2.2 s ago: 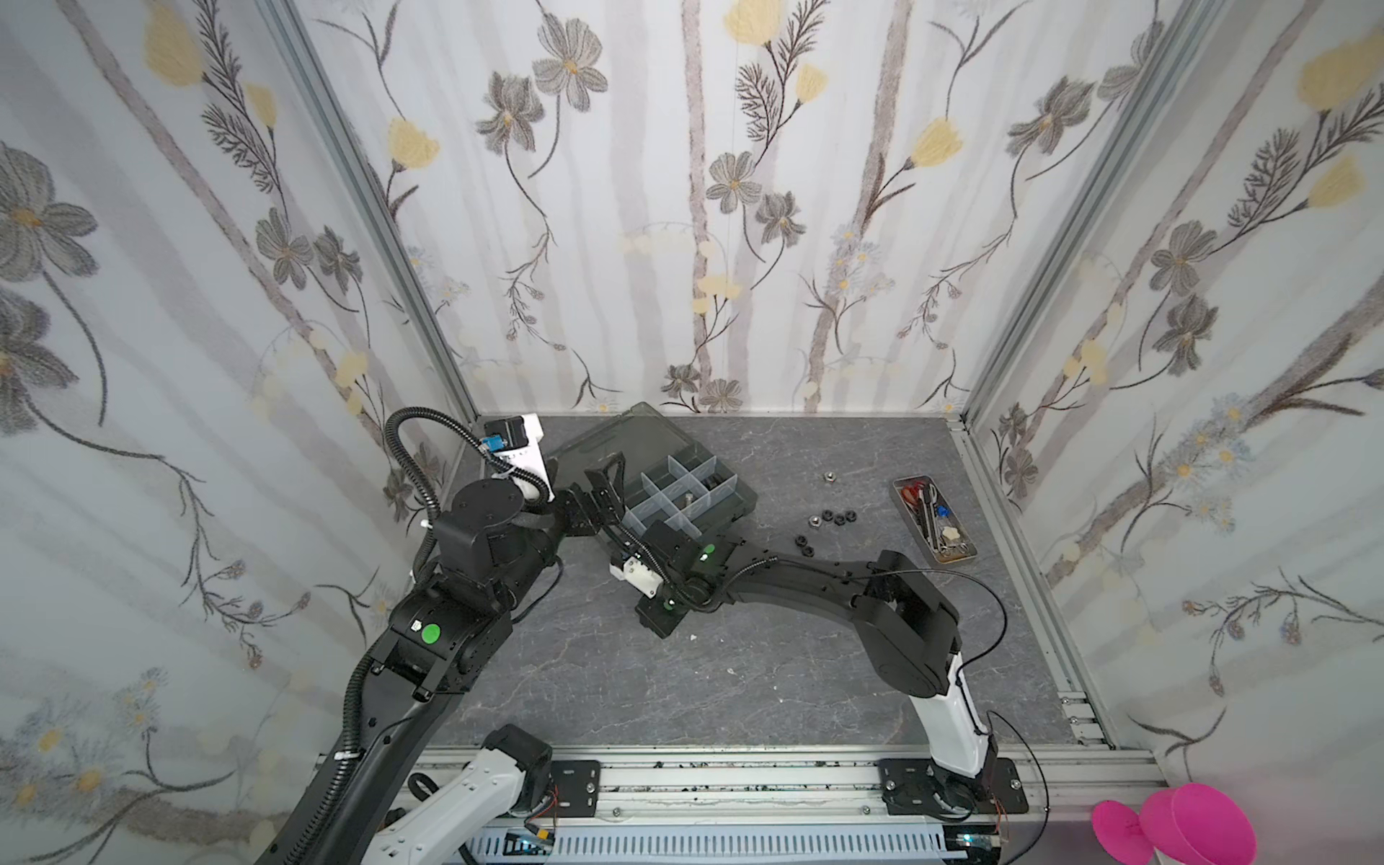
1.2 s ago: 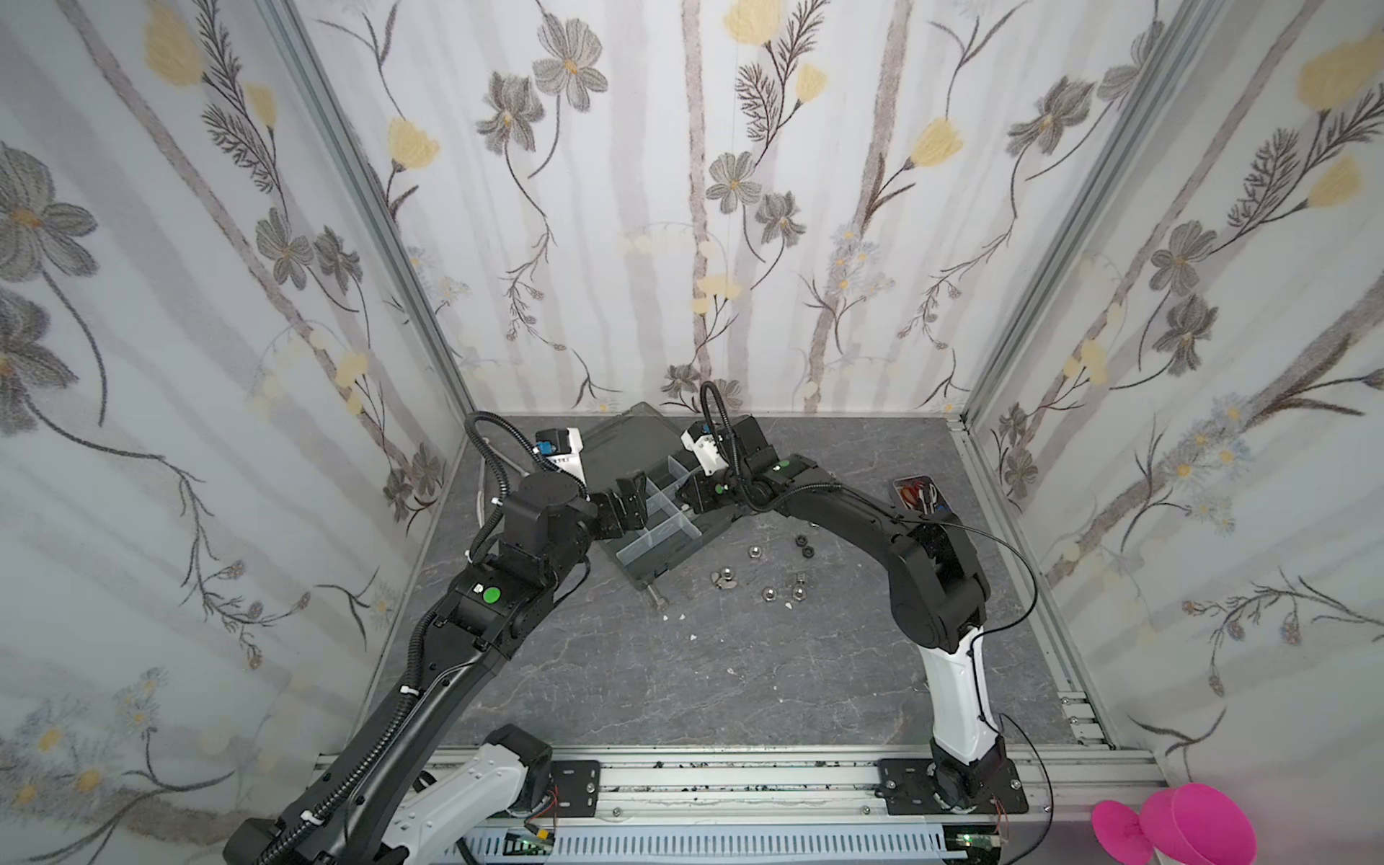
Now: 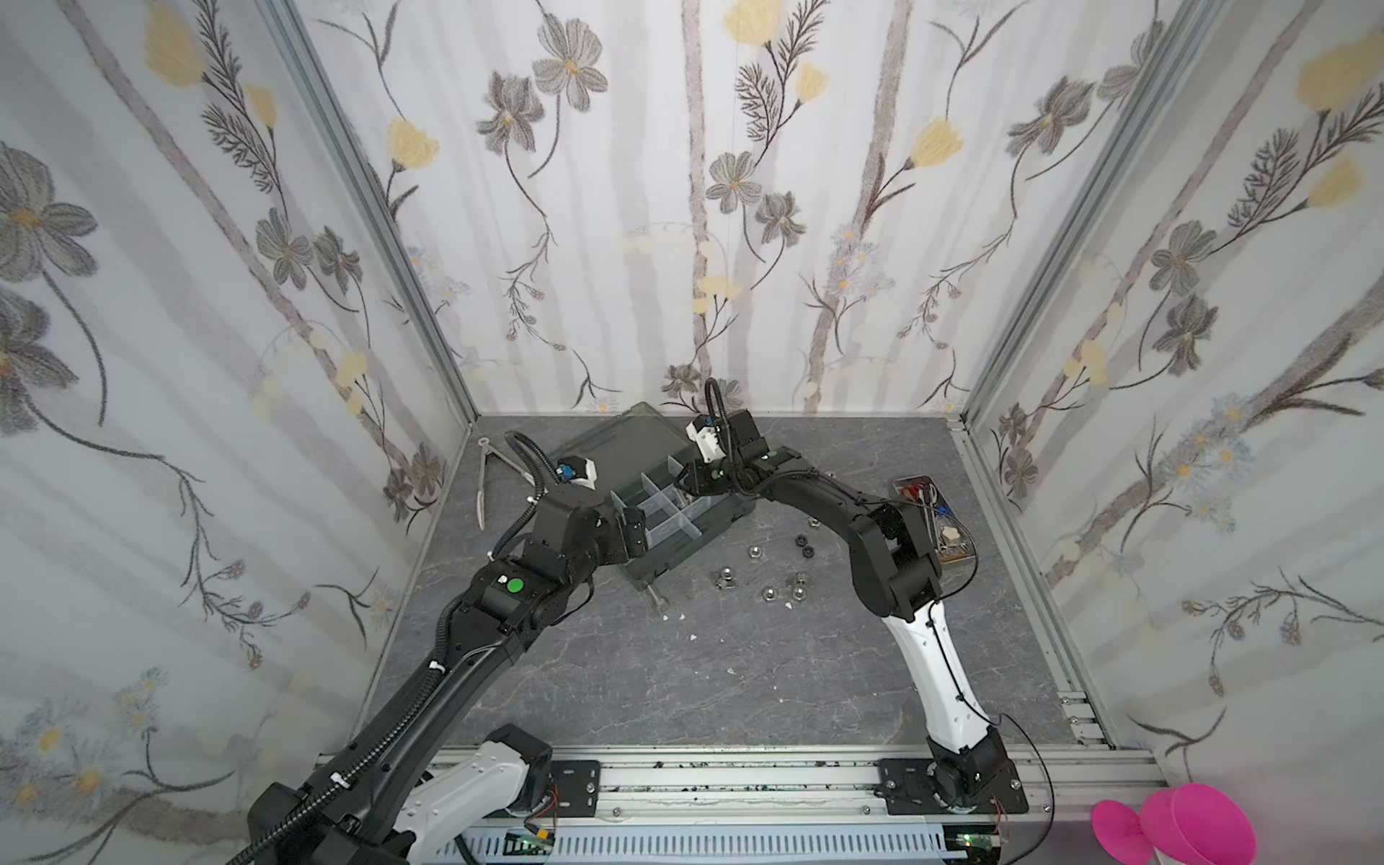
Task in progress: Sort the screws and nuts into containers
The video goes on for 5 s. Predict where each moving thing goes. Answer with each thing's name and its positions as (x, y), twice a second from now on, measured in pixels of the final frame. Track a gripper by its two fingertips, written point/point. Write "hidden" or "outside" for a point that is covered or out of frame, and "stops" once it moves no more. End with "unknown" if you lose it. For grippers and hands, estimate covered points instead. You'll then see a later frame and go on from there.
robot's left gripper: (588, 523)/(643, 516) (607, 535)/(640, 532) (620, 563)/(654, 560) (629, 583)/(662, 579) (636, 594)/(669, 589) (638, 597)/(672, 593) (643, 599)/(670, 596) (659, 596)/(676, 595) (670, 601)/(674, 600) (678, 581)/(682, 581) (689, 541)/(693, 540)
robot's right gripper: (676, 481)/(685, 481) (676, 467)/(688, 466) (708, 459)/(723, 457) (770, 461)/(785, 460) (791, 469)/(807, 469) (793, 472)/(808, 472) (794, 473)/(809, 473) (794, 472)/(810, 472) (794, 472)/(810, 472) (799, 474)/(815, 474) (804, 485)/(820, 485)

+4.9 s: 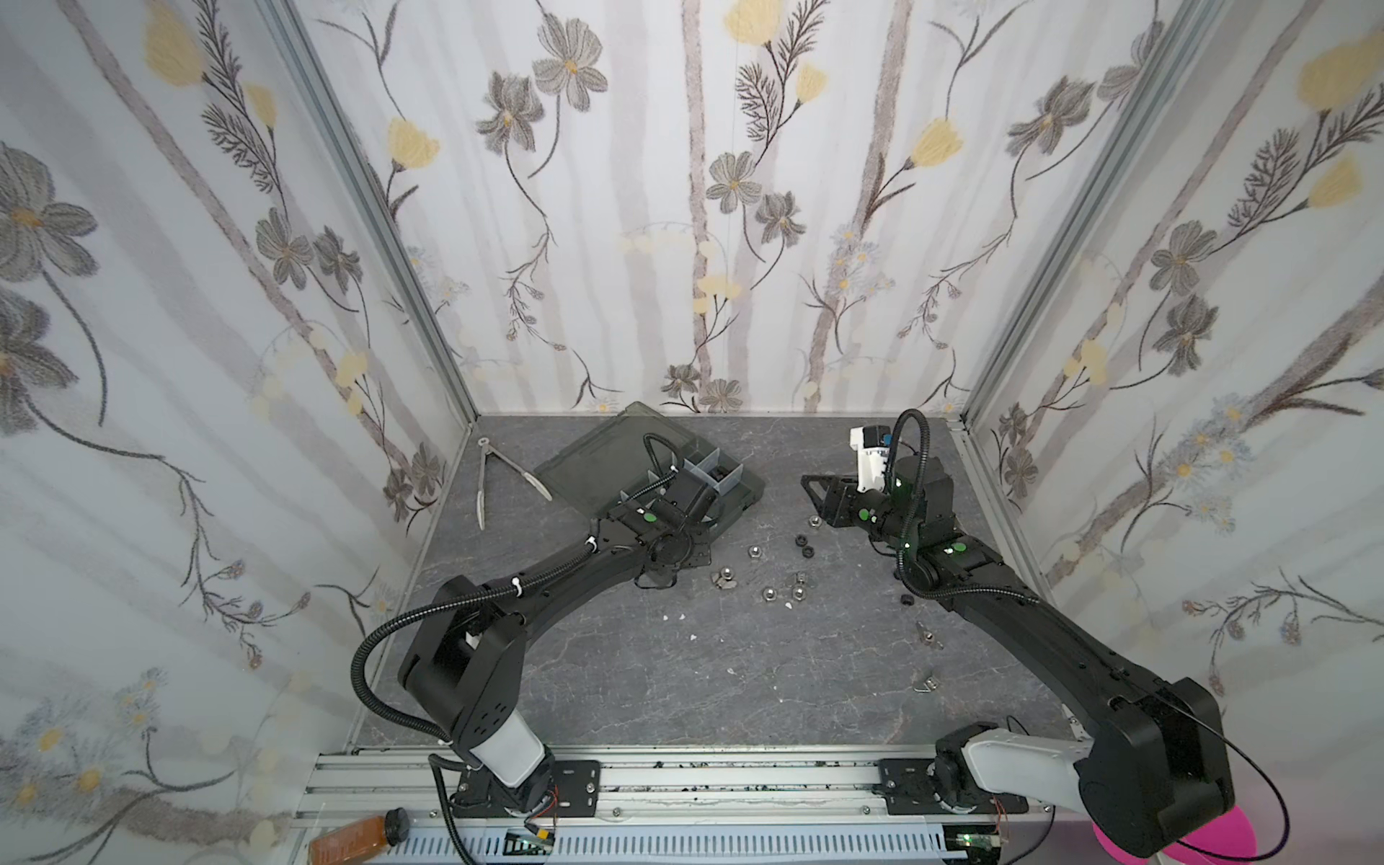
robot's left gripper: (687, 550)/(691, 550) (684, 503)/(688, 503) (685, 484)/(689, 483) (695, 479)/(699, 479) (691, 476)/(708, 474) (677, 462)/(707, 458) (651, 465)/(699, 459) (631, 495)/(684, 488) (619, 512)/(673, 506) stops
robot's right gripper: (803, 480)/(819, 480) (802, 501)/(818, 501) (799, 509)/(814, 509) (794, 515)/(809, 516) (792, 518)/(808, 519) (784, 526)/(801, 526) (760, 532)/(781, 531) (749, 537)/(770, 535) (741, 547)/(762, 545) stops

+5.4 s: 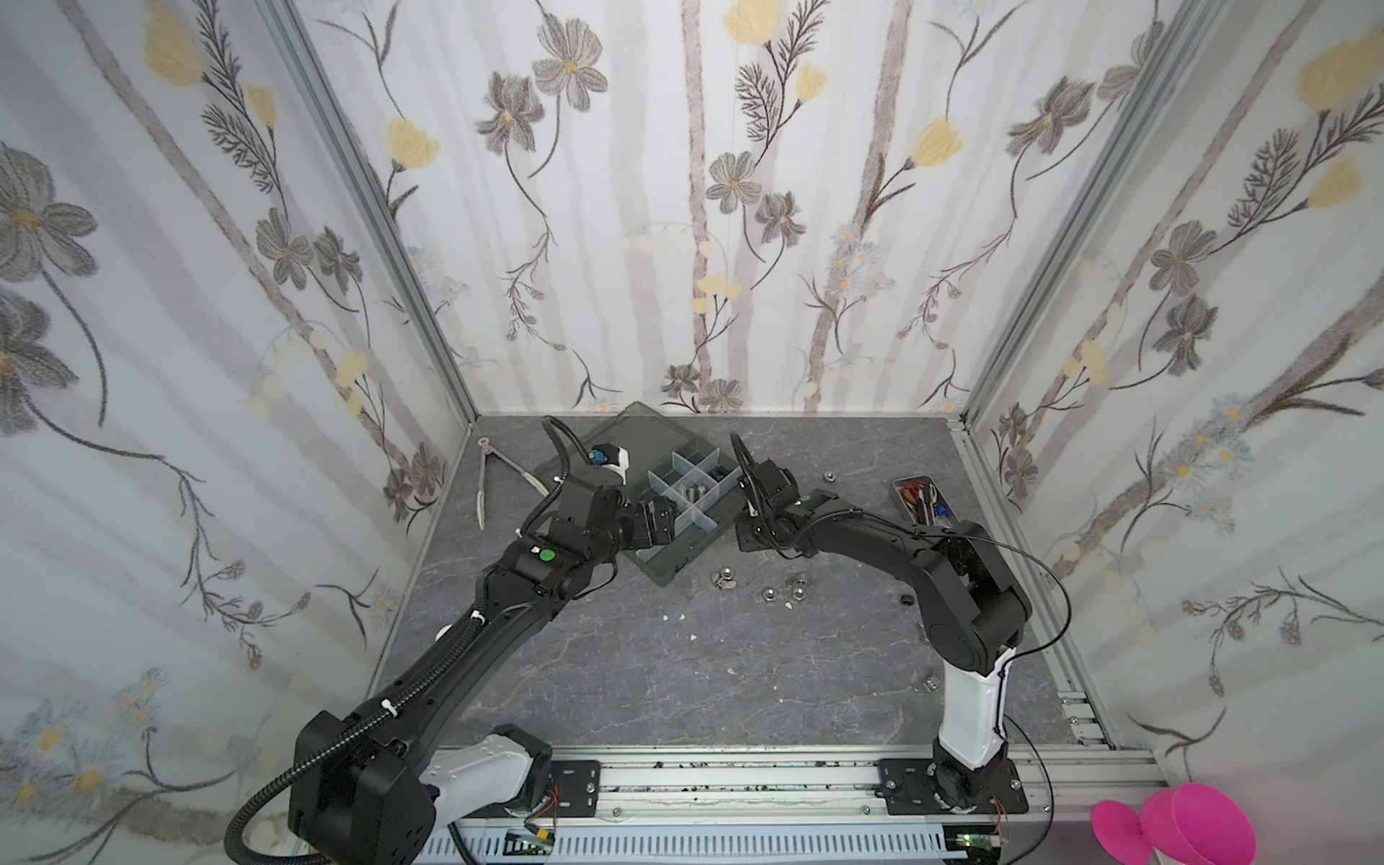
robot's left gripper: (620, 511)/(674, 507) (620, 511)/(674, 507) (622, 514)/(675, 510) (641, 515)/(694, 514) (678, 525)/(729, 529) (714, 540)/(750, 545) (720, 565)/(747, 571) (720, 572)/(739, 575) (724, 573)/(736, 576) (731, 560)/(742, 563) (730, 518)/(740, 519)
robot's right gripper: (747, 532)/(755, 531) (730, 495)/(738, 494) (725, 485)/(736, 485) (737, 476)/(753, 476) (785, 493)/(802, 494) (828, 527)/(844, 530) (840, 545)/(858, 550) (842, 549)/(860, 553) (843, 546)/(861, 549) (844, 541)/(862, 545) (825, 529)/(843, 533)

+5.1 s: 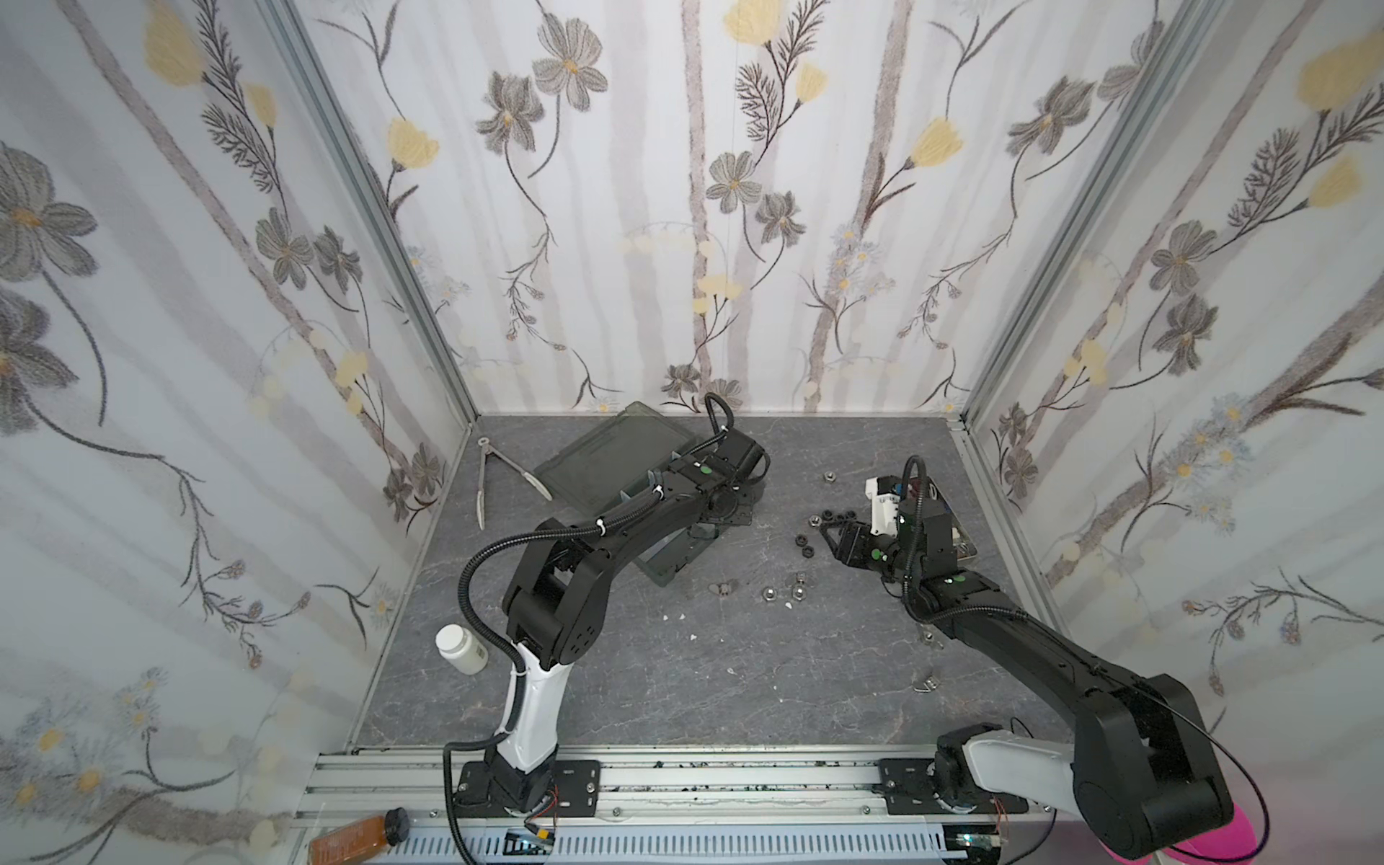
robot's left gripper: (725, 510)/(735, 511) (710, 500)/(719, 500) (711, 502)/(728, 503) (700, 491)/(732, 492) (670, 505)/(710, 506) (634, 541)/(682, 539) (619, 545)/(671, 540) stops
robot's right gripper: (821, 528)/(838, 532) (797, 527)/(814, 530) (790, 539)/(808, 541) (781, 547)/(802, 546) (766, 571)/(789, 566) (763, 588)/(786, 582) (760, 594)/(782, 589) (761, 593)/(771, 590) (759, 588)/(767, 586) (734, 545)/(742, 543) (726, 514)/(734, 513)

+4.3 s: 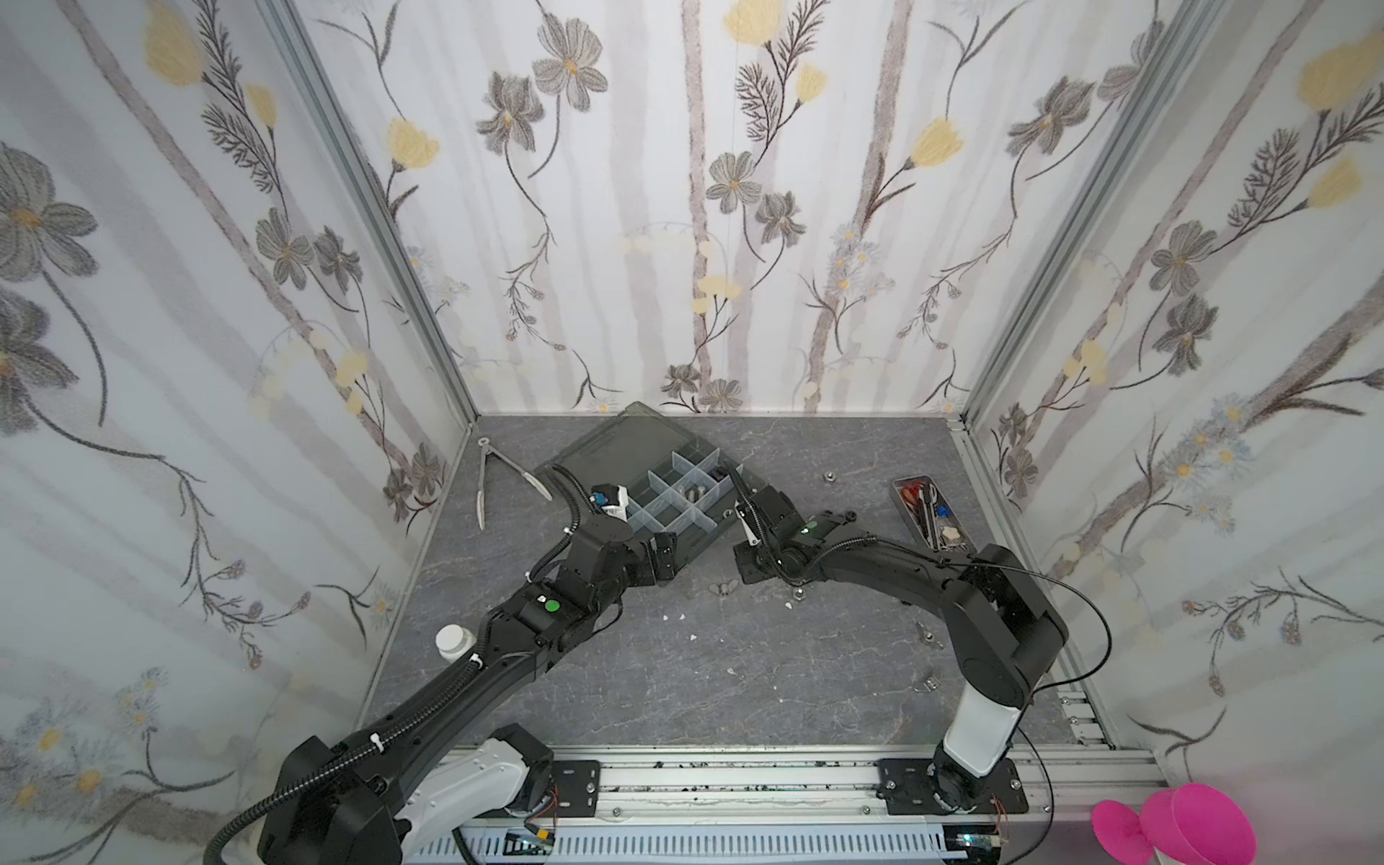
robot's left gripper: (619, 542)/(673, 537) (621, 537)/(675, 532) (623, 541)/(676, 537) (621, 542)/(675, 538) (653, 540)/(702, 544) (714, 551)/(755, 562) (761, 572)/(798, 588) (779, 586)/(811, 601) (786, 593)/(811, 605) stops
robot's right gripper: (744, 561)/(752, 559) (726, 523)/(735, 521) (721, 495)/(729, 494) (717, 486)/(729, 485) (730, 483)/(747, 482) (802, 493)/(819, 496) (849, 503)/(865, 510) (859, 502)/(876, 510) stops

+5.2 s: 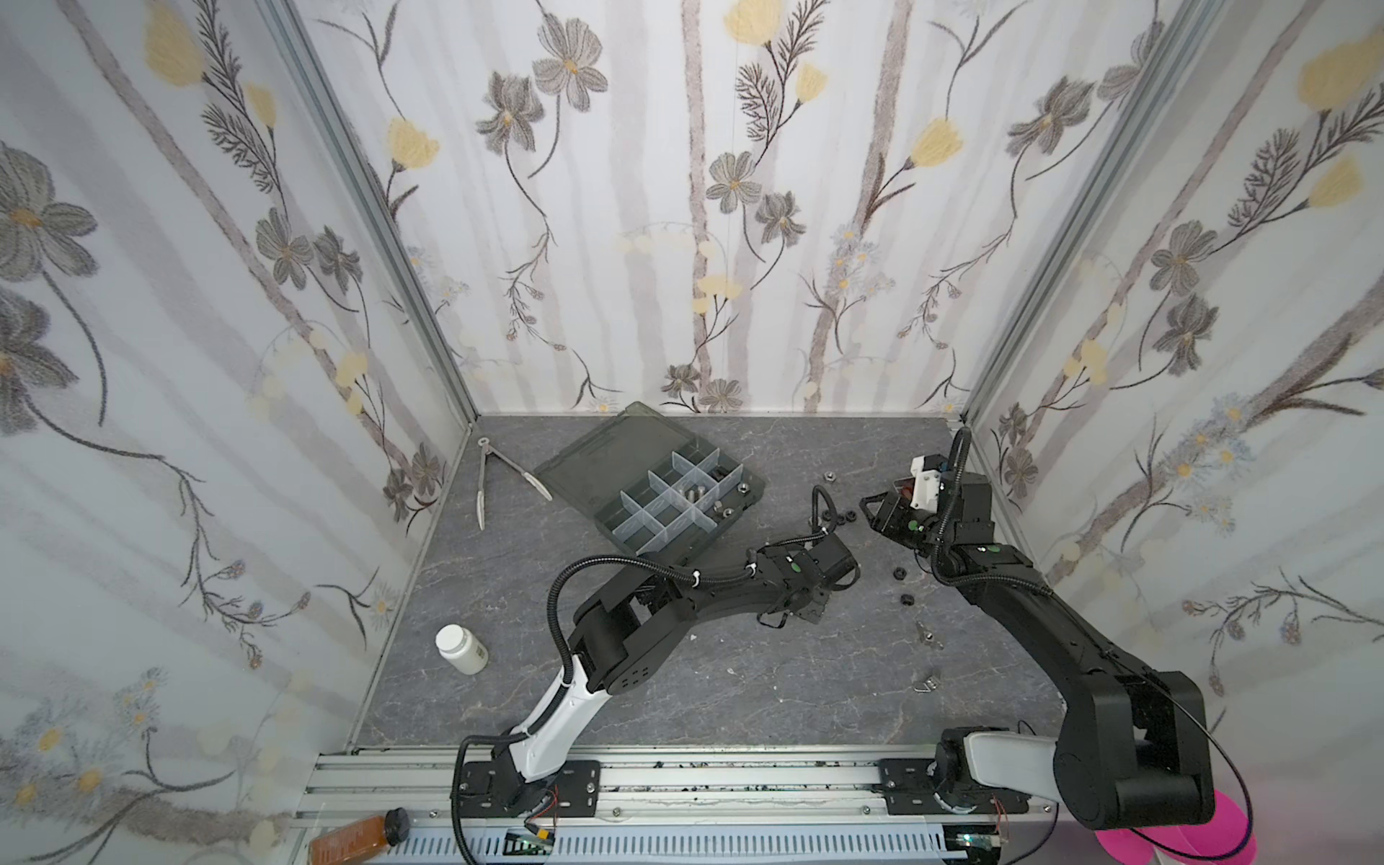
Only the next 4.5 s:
robot's left gripper: (796, 593)/(806, 598) (777, 558)/(788, 562) (732, 517)/(743, 520) (717, 503)/(727, 504) (713, 499)/(734, 502) (698, 481)/(735, 485) (668, 489)/(718, 494) (653, 499)/(707, 504) stops
robot's right gripper: (862, 502)/(878, 511) (858, 501)/(874, 509) (838, 509)/(854, 517) (826, 515)/(842, 522) (825, 513)/(841, 521) (829, 493)/(847, 500) (825, 481)/(845, 487) (821, 474)/(841, 478) stops

